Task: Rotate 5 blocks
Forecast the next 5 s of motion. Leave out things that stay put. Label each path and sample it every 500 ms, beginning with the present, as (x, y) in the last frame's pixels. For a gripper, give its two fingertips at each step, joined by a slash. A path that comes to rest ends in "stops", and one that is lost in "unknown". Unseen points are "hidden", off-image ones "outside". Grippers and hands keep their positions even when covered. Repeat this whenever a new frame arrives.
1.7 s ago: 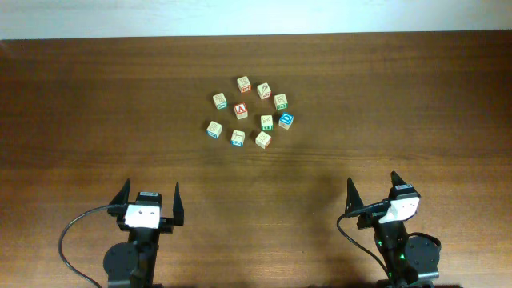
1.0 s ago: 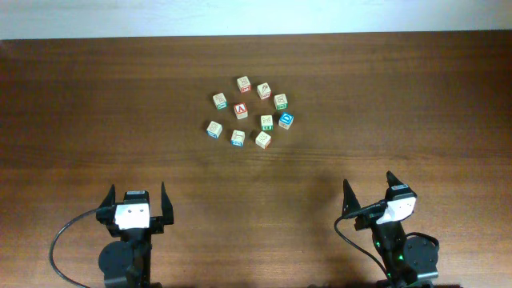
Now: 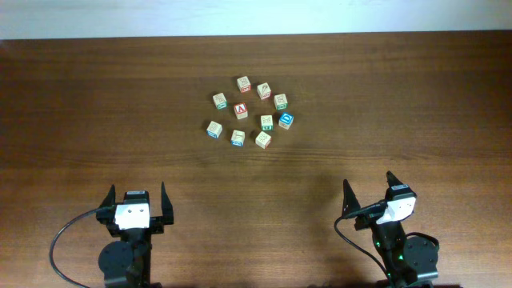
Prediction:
robot's left gripper: (115, 186)/(161, 184) (115, 186)/(161, 184) (115, 186)/(161, 184) (116, 186)/(162, 184) (130, 182)/(174, 187) (134, 150)/(180, 161) (142, 103)/(182, 110) (166, 119)/(197, 120) (153, 122)/(188, 119) (144, 125)/(180, 120) (150, 130)/(185, 124)
robot's right gripper: (346, 181)/(386, 173) (346, 181)/(386, 173) (346, 181)/(386, 173) (346, 181)/(386, 173) (341, 183)/(380, 172) (335, 154)/(374, 138) (308, 102)/(339, 95) (289, 96)/(315, 95) (278, 109)/(299, 113) (285, 115)/(296, 118) (277, 111)/(295, 115)

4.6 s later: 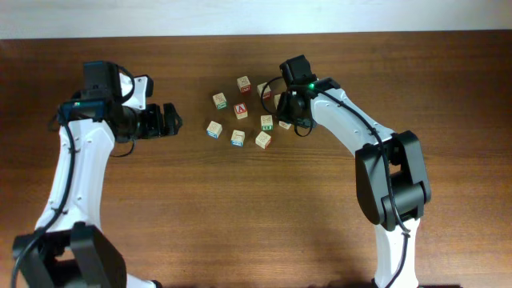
blue D letter block: (286, 121) (288, 129) (290, 136) (292, 144) (280, 182) (272, 201) stops
robot's left gripper: (145, 128)/(181, 122) (150, 130)/(185, 124) (150, 130)/(185, 125) (157, 131)/(189, 125) (175, 130)/(209, 119) (173, 129)/(207, 117) (178, 132)/(212, 121) (217, 153)/(250, 148) (182, 134)/(219, 125) (158, 132)/(194, 120) (158, 132)/(194, 120)
robot's right gripper: (285, 114)/(296, 117) (278, 112)/(293, 116) (284, 125)/(290, 126) (288, 139)/(294, 139) (275, 179)/(281, 178) (264, 197)/(278, 193) (272, 152)/(288, 151) (317, 116)/(333, 120) (263, 112)/(278, 114) (254, 134)/(273, 137) (263, 146)/(270, 147)

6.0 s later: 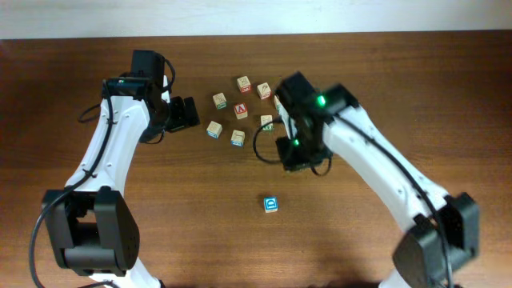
wooden block with green side: (266, 122) (266, 122) (266, 122) (266, 122) (266, 122) (268, 123) (268, 123) (269, 130) (270, 134) (309, 151) (299, 190)
robot's right gripper: (290, 169)/(297, 168) (290, 198)/(296, 196) (278, 206)/(292, 200) (264, 170)/(283, 163) (253, 117)/(273, 112) (262, 117)/(273, 115) (263, 121)/(272, 120) (262, 130)/(275, 128) (268, 135)/(274, 134) (305, 151)/(311, 150) (296, 189)/(301, 188)

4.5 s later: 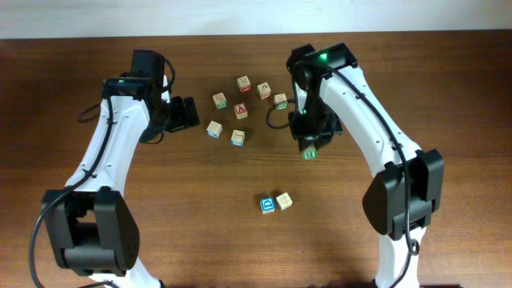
wooden block with green side: (309, 151) (299, 190) (299, 202) (299, 202) (299, 202) (299, 202) (299, 202) (299, 202) (298, 204) stops
wooden block with blue side: (238, 138) (238, 138) (238, 138) (238, 138) (241, 139) (244, 141) (266, 143) (300, 169) (304, 180) (308, 191) (310, 196)
robot's right gripper: (305, 151)/(311, 150) (296, 189)/(301, 188) (289, 198)/(304, 194) (255, 136)/(276, 132) (234, 126)/(256, 130) (238, 137)/(250, 139) (262, 140)/(271, 140) (295, 167)/(302, 165) (306, 181)/(311, 180) (304, 196)/(316, 193) (277, 143)/(306, 136)

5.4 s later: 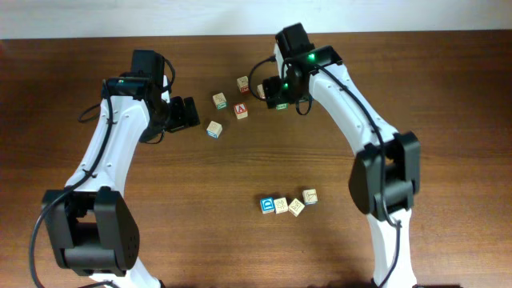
green letter block: (280, 102) hidden hidden (270, 123) (251, 149) (242, 178) (250, 200) (246, 190) stops
robot's right gripper: (269, 100)/(295, 95) (274, 105)/(294, 100) (276, 101)/(289, 98) (270, 107)/(279, 105) (242, 153)/(250, 152) (244, 190)/(252, 188) (243, 203)/(256, 199) (241, 202)/(257, 198) (250, 170)/(264, 166) (252, 179)/(267, 172) (262, 214)/(269, 211)

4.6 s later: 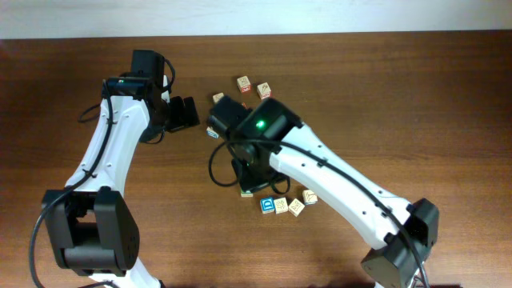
robot's right gripper: (257, 185)/(268, 181) (260, 212)/(266, 208) (272, 201)/(275, 200) (272, 204)/(273, 203) (269, 208)/(270, 207) (262, 203)/(263, 201) (261, 212)/(262, 210) (259, 211)/(260, 210) (259, 204)/(260, 203) (262, 194)/(263, 192) (263, 189)/(264, 188)

